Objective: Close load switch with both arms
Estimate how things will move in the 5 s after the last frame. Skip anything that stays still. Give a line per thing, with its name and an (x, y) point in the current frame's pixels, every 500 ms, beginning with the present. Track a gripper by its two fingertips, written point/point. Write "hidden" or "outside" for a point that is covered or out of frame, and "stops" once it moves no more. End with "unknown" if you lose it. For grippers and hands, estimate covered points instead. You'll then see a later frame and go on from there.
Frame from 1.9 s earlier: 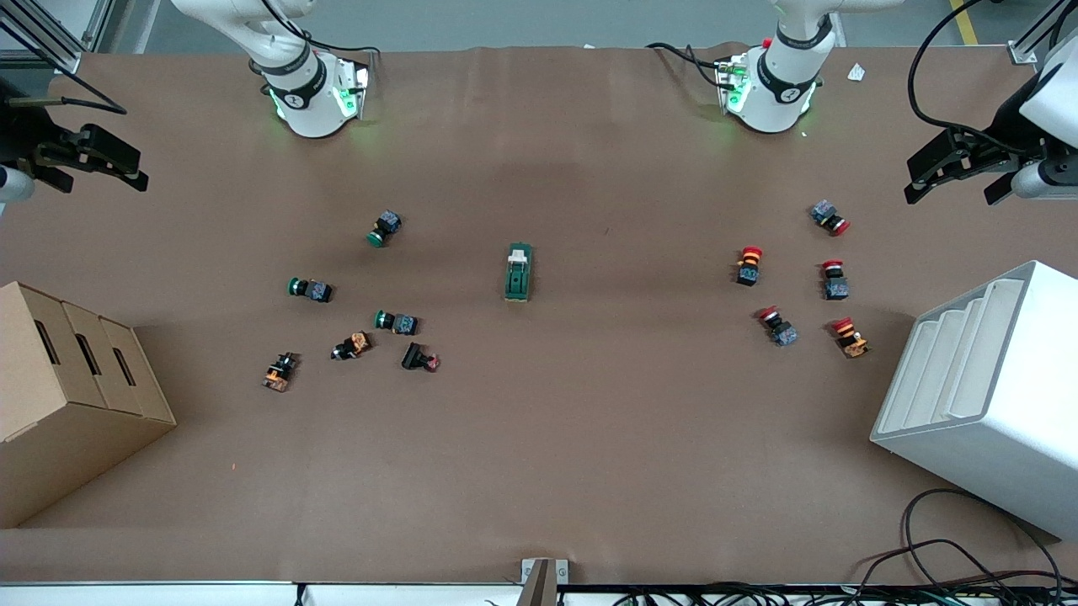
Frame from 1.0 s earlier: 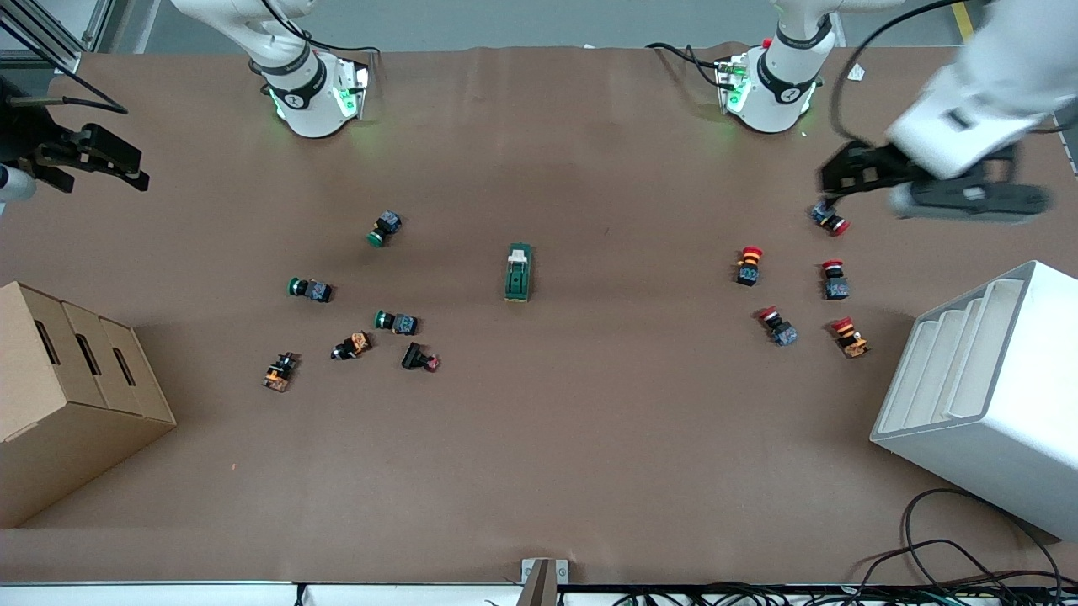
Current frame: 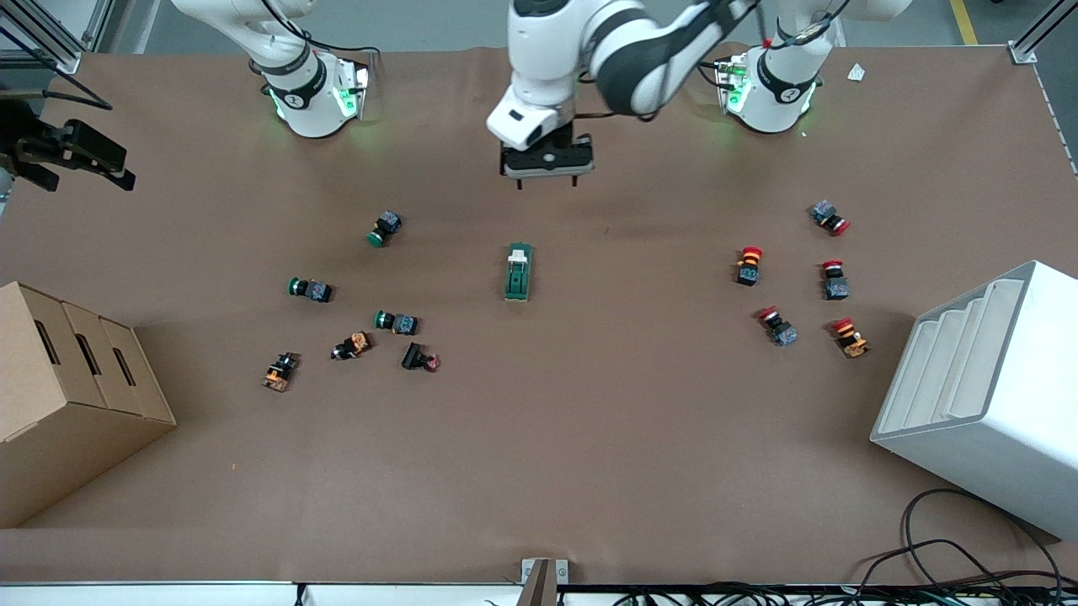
robot's left gripper: (519, 186)/(570, 183) (490, 200)/(534, 197) (490, 218)/(532, 219) (498, 229)/(539, 230) (503, 245)/(543, 249) stops
robot's right gripper: (61, 186)/(132, 185) (113, 258)/(176, 257) (212, 268)/(262, 283) (365, 259)/(405, 286) (436, 262)/(470, 288) (482, 262)/(514, 285) (503, 253)/(536, 274) (513, 250)/(545, 271) (513, 255)/(543, 278) (511, 276)/(540, 301) (517, 280)/(547, 306)

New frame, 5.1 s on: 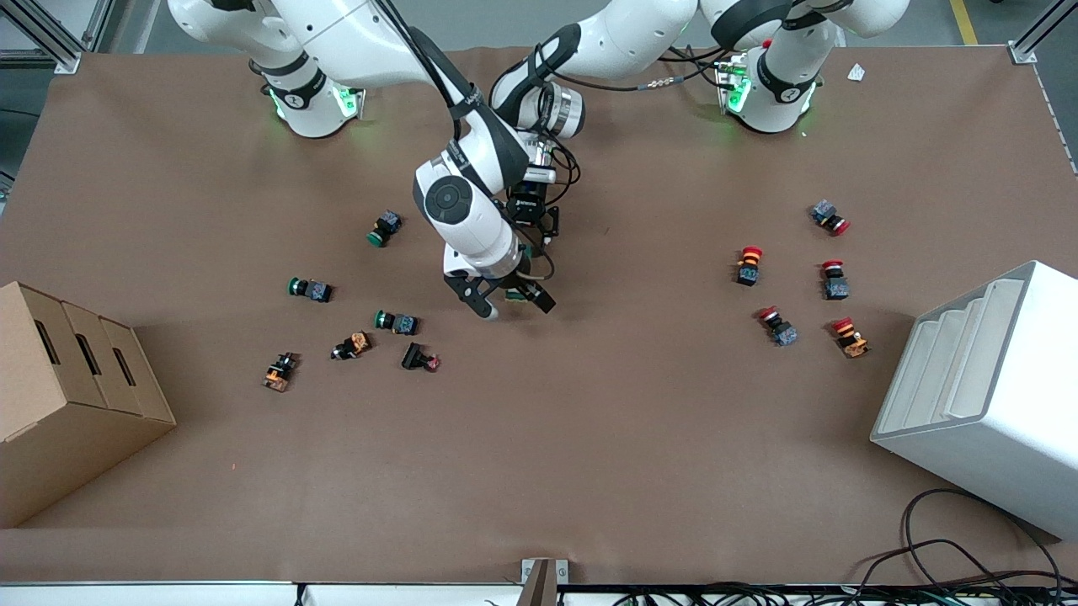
robot's left gripper: (500, 251)/(540, 257) (500, 252)/(540, 257) (500, 252)/(540, 257) (500, 252)/(540, 257) (500, 253)/(540, 258) (498, 254)/(538, 259) (473, 248)/(516, 251) (470, 243)/(519, 235) (543, 275)/(604, 263) (694, 291)/(764, 284) (833, 235)/(914, 243)
robot's right gripper: (518, 282)/(548, 307) (520, 290)/(548, 316) (519, 293)/(548, 319) (515, 303)/(544, 329) (478, 320)/(512, 345) (327, 334)/(372, 352) (172, 325)/(228, 328) (124, 318)/(186, 321) (115, 316)/(177, 320) (118, 301)/(180, 304) (87, 253)/(151, 257)

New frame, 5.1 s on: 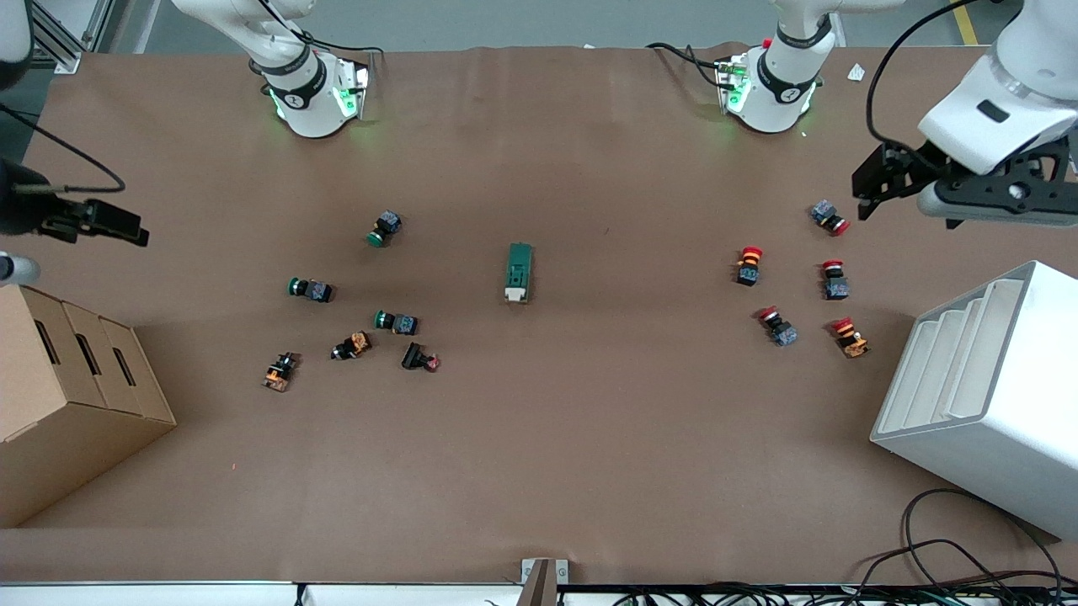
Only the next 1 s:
robot's left gripper: (862, 216)/(944, 224) (874, 186)/(954, 191) (878, 173)/(953, 179)
robot's right gripper: (80, 238)/(146, 241) (57, 201)/(127, 202) (55, 183)/(125, 183)

